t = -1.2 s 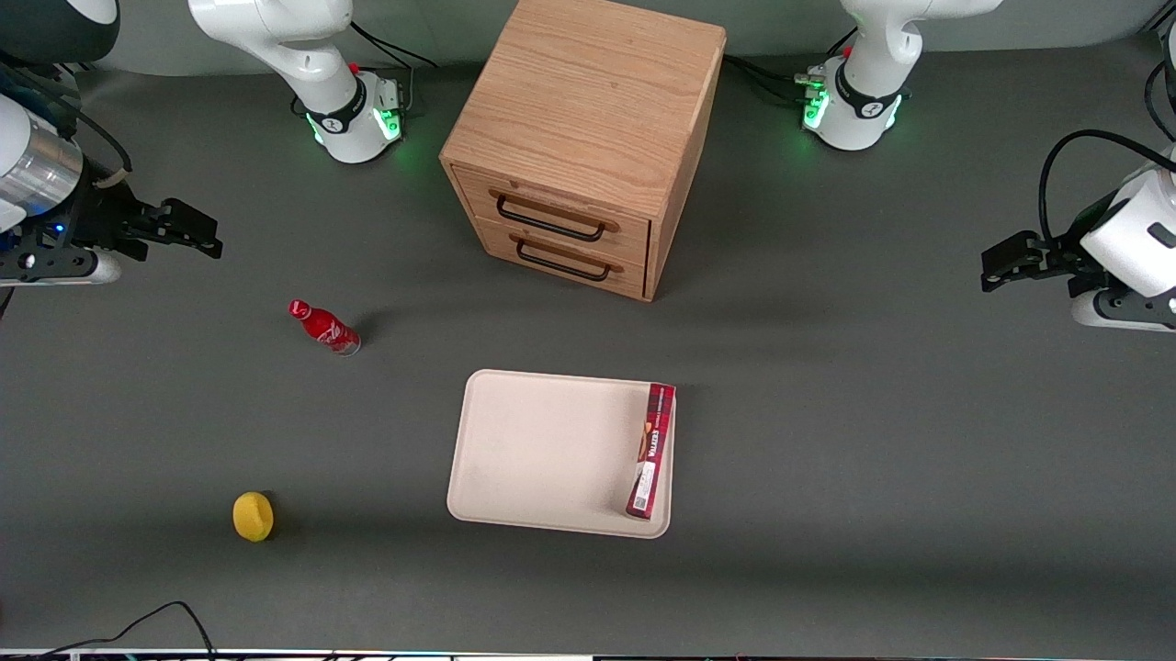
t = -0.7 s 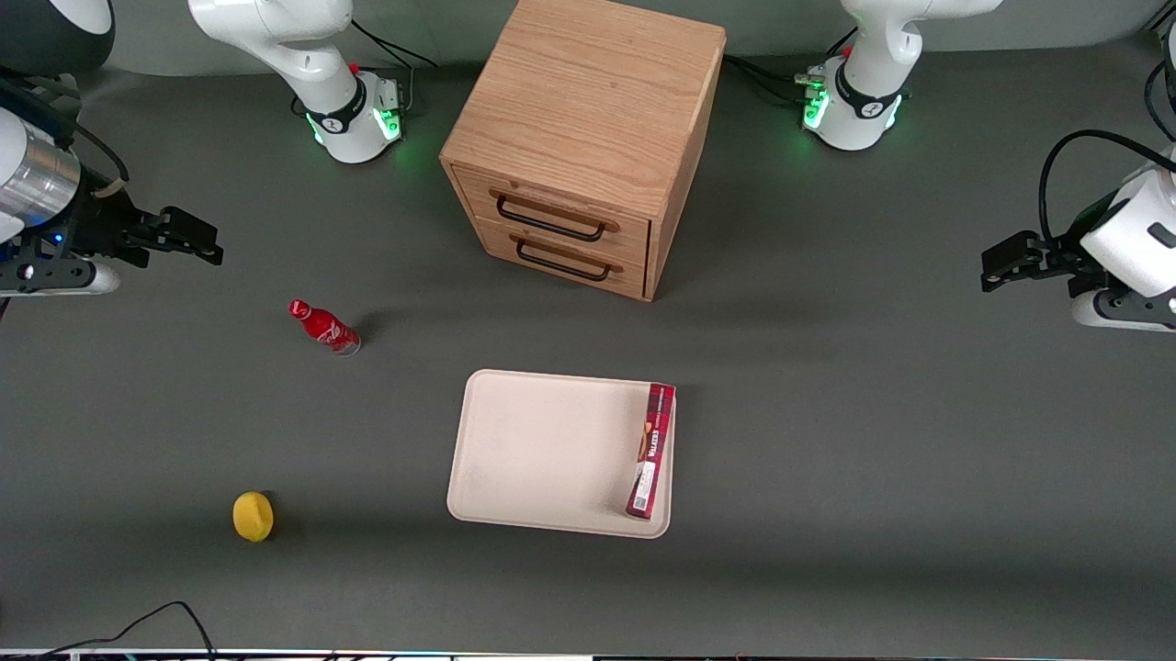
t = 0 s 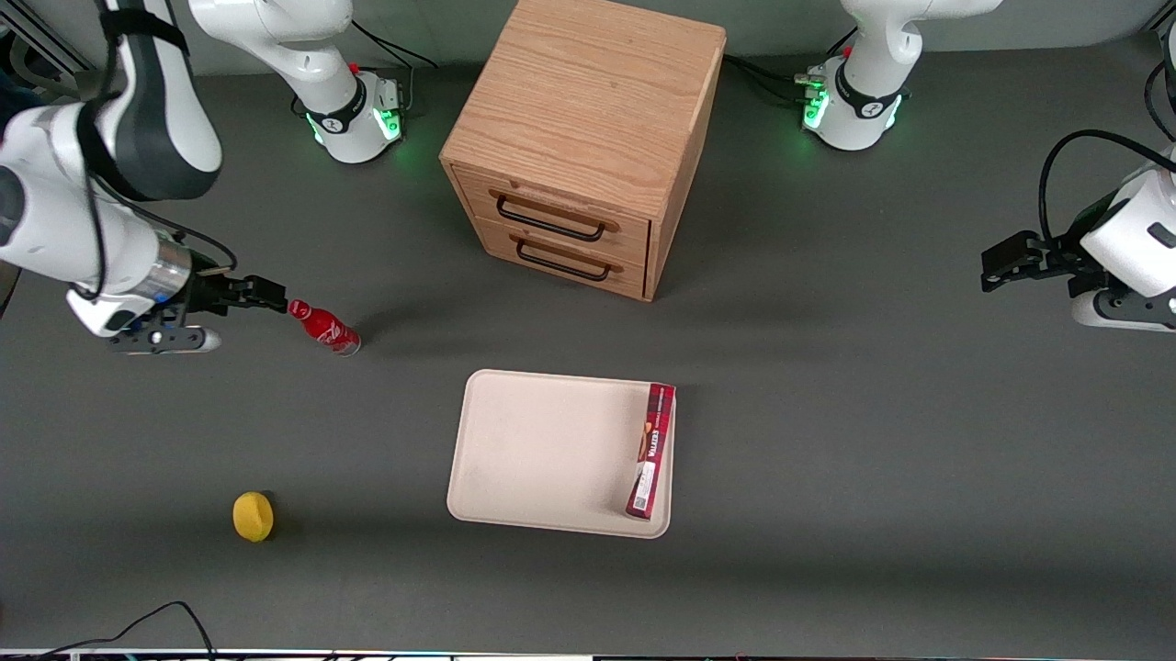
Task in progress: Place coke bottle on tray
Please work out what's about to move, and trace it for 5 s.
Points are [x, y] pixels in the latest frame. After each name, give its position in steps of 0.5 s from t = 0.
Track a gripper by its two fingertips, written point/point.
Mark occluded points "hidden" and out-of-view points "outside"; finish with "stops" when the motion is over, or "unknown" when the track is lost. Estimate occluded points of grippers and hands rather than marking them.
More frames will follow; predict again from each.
red coke bottle: [327, 329] [327, 329] [327, 329] [327, 329] [327, 329] [305, 313] [263, 285] [261, 297] [364, 369] [439, 425] [469, 460]
gripper: [227, 309]/[282, 307] [238, 299]/[291, 294] [261, 308]/[310, 303] [273, 312]/[317, 307] [295, 311]/[312, 309] [288, 307]/[305, 305] [212, 262]/[232, 260] [184, 262]/[205, 262] [331, 343]/[351, 348] [429, 431]/[447, 437] [447, 449]/[464, 455]

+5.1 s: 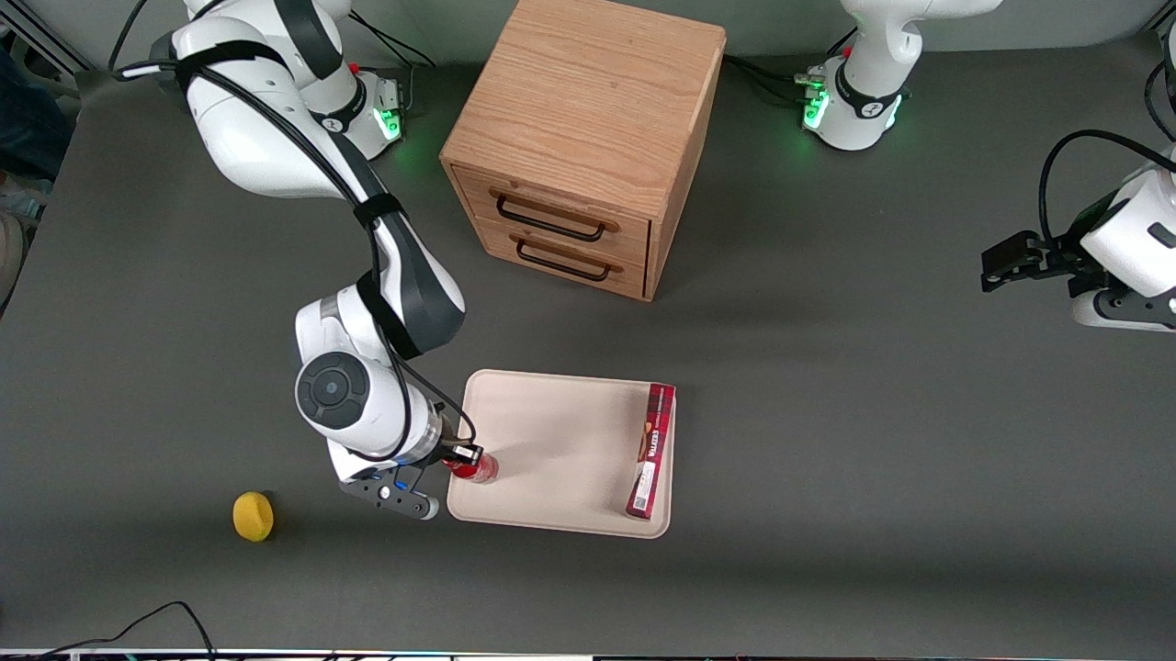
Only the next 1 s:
gripper: [448, 451]/[465, 457] [431, 451]/[471, 465] [368, 395]/[427, 408]

